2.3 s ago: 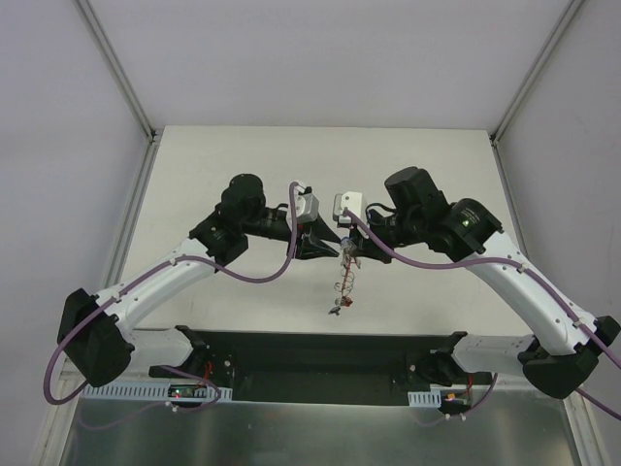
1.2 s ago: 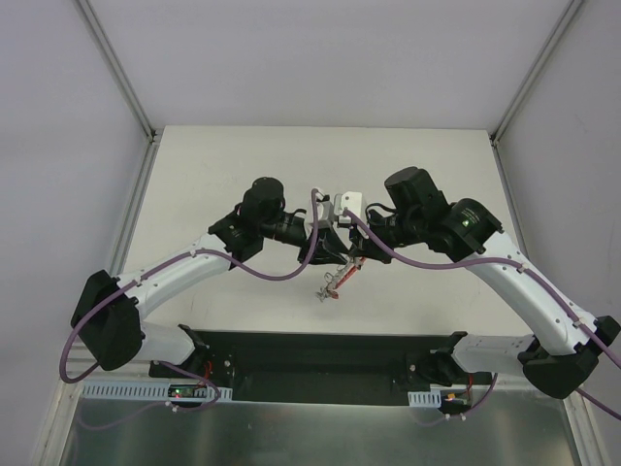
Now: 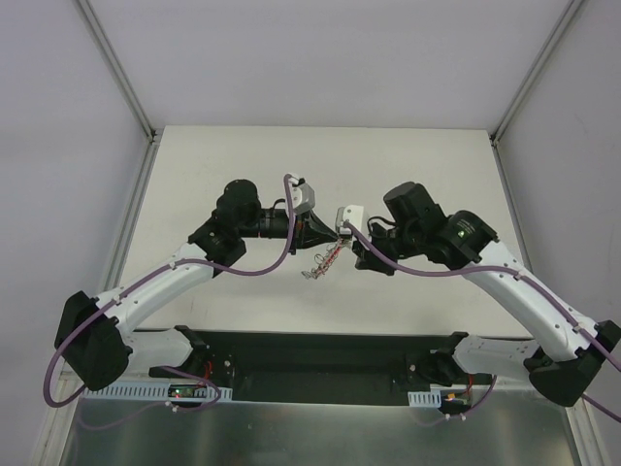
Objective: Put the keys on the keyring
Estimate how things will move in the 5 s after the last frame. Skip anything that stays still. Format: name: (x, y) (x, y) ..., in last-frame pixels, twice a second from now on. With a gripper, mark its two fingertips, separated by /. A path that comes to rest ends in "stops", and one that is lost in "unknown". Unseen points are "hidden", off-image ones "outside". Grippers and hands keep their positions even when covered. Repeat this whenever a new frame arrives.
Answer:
keyring holder with red handle: (328, 258) (330, 254) (333, 250) (333, 250) (331, 254) (333, 260) (337, 261) (341, 263) (339, 261) (348, 261) (344, 261)
key with blue tag: (308, 275) (314, 280) (324, 287) (337, 290) (340, 286) (346, 283) (353, 285) (361, 287) (355, 285) (369, 268) (357, 277)
robot's left gripper: (339, 236)/(339, 237) (336, 232)/(337, 233) (333, 234)/(334, 234) (331, 235)/(331, 235) (329, 235)/(330, 236) (328, 239)/(328, 240) (326, 236)/(327, 246) (333, 243)/(335, 254) (333, 237)/(336, 241) (331, 245)/(334, 250) (330, 243)/(334, 250)
robot's right gripper: (357, 266)/(357, 266) (351, 247)/(361, 225) (337, 242)/(349, 220) (339, 235)/(340, 233) (336, 242)/(336, 242) (333, 248)/(333, 248) (344, 249)/(344, 249) (344, 248)/(344, 248) (342, 244)/(342, 244) stops

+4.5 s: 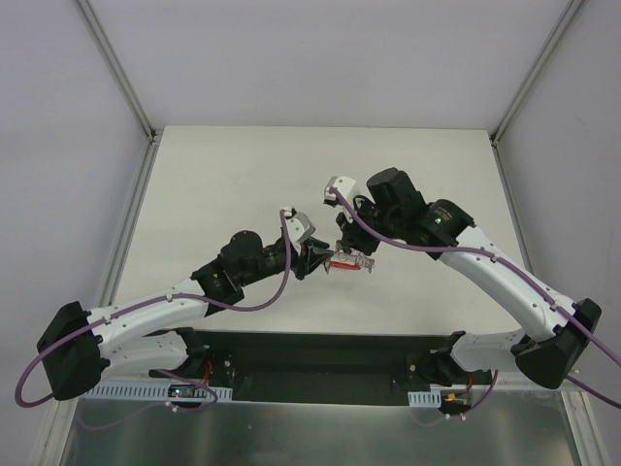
keyring holder with red handle: (348, 261) (344, 261) (339, 262) (335, 262) (334, 260) (332, 258) (330, 257) (331, 259) (339, 265) (340, 269) (336, 272)
key with blue tag: (370, 267) (357, 278) (344, 289) (332, 298) (325, 296) (324, 294) (332, 291) (337, 290) (334, 293) (325, 295) (319, 295)
key with black head: (343, 247) (344, 247) (345, 248) (347, 249) (350, 250) (351, 251) hidden hidden hidden (353, 252) (354, 255)
robot's left gripper: (331, 245)/(334, 250) (330, 243)/(335, 250) (335, 246)/(340, 254) (337, 242)/(341, 248) (339, 244)/(339, 245) (337, 243)/(337, 244) (335, 241)/(335, 241) (325, 237)/(326, 238) (320, 238)/(327, 248) (330, 235)/(333, 251) (339, 246)/(338, 261)

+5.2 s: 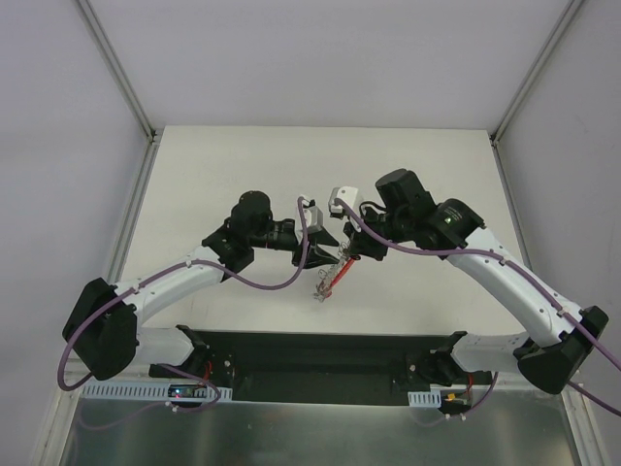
keyring holder with red handle: (336, 273) (337, 271) (337, 269) (333, 263) (328, 262) (340, 269) (343, 273) (340, 271) (340, 271) (340, 272) (332, 278)
key with blue tag: (318, 296) (324, 304) (328, 305) (327, 299) (324, 298) (331, 303) (317, 292) (307, 285) (306, 284) (317, 292) (305, 299)
key with black head: (353, 255) (353, 255) (352, 254) (349, 253) (345, 254) (340, 258) (355, 262) (358, 260) (353, 257) (345, 259) (340, 262)
robot's left gripper: (340, 245)/(340, 259) (341, 250)/(341, 256) (342, 253)/(342, 253) (336, 245)/(336, 246) (329, 242)/(330, 242) (327, 241)/(327, 242) (322, 229)/(322, 231) (329, 236)/(331, 255) (337, 242)/(339, 266) (338, 255)/(339, 273) (336, 256)/(335, 274)
robot's right gripper: (349, 249)/(349, 249) (347, 248)/(347, 248) (348, 248)/(348, 248) (349, 248)/(349, 248) (345, 248)/(345, 248) (343, 250)/(343, 250) (360, 260)/(360, 260) (358, 249)/(358, 249) (352, 251)/(352, 251) (346, 255)/(346, 255) (341, 258)/(341, 258)

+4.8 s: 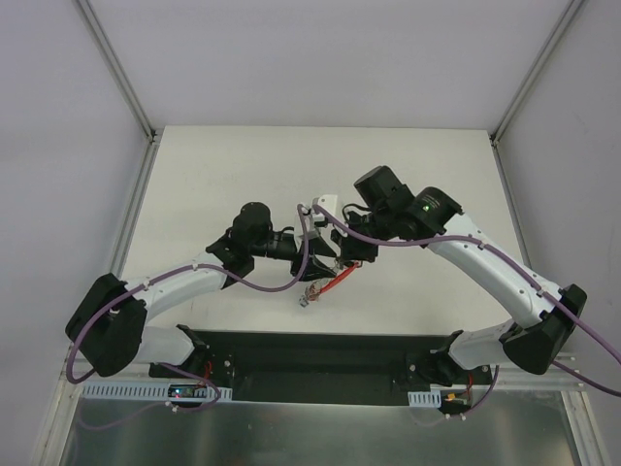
key with blue tag: (304, 301) (308, 295) (309, 293) (307, 296) (317, 306) (328, 315) (319, 305) (309, 294) (308, 302) (316, 298) (329, 295)
robot's left gripper: (338, 255)/(337, 273) (335, 263)/(333, 277) (335, 261)/(334, 275) (338, 262)/(338, 267) (335, 265)/(335, 267) (335, 259)/(335, 267) (339, 255)/(337, 267) (341, 255)/(340, 266) (343, 262)/(343, 265) (342, 264)/(341, 268) (341, 258)/(341, 258)

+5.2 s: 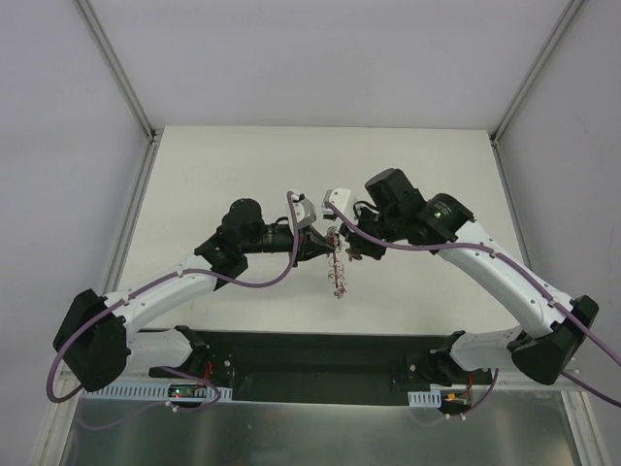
keyring holder with red handle: (336, 261) (331, 260) (329, 263) (328, 265) (329, 267) (328, 265) (328, 263) (324, 264) (320, 259) (315, 248) (308, 236)
key with blue tag: (339, 294) (335, 301) (331, 301) (328, 302) (328, 304) (330, 303) (329, 302) (324, 303) (321, 295) (323, 278) (328, 259)
key with black head: (353, 254) (346, 257) (338, 260) (334, 261) (335, 260) (334, 260) (334, 259) (329, 254) (322, 245) (309, 234) (290, 221)
robot's left gripper: (335, 245)/(335, 246) (330, 243)/(330, 244) (329, 246)/(329, 247) (328, 252)/(329, 253) (329, 252)/(329, 253) (329, 250)/(330, 251) (327, 248)/(327, 249) (322, 248)/(322, 249) (322, 243)/(322, 244) (316, 206)/(316, 206) (284, 226)/(300, 232)
robot's right gripper: (353, 249)/(353, 249) (345, 247)/(345, 247) (346, 253)/(353, 243) (339, 250)/(341, 240) (337, 260)/(338, 250) (337, 257)/(337, 257) (339, 255)/(339, 255) (349, 247)/(349, 247) (352, 244)/(356, 237) (364, 238)/(385, 226) (384, 228)/(415, 220)

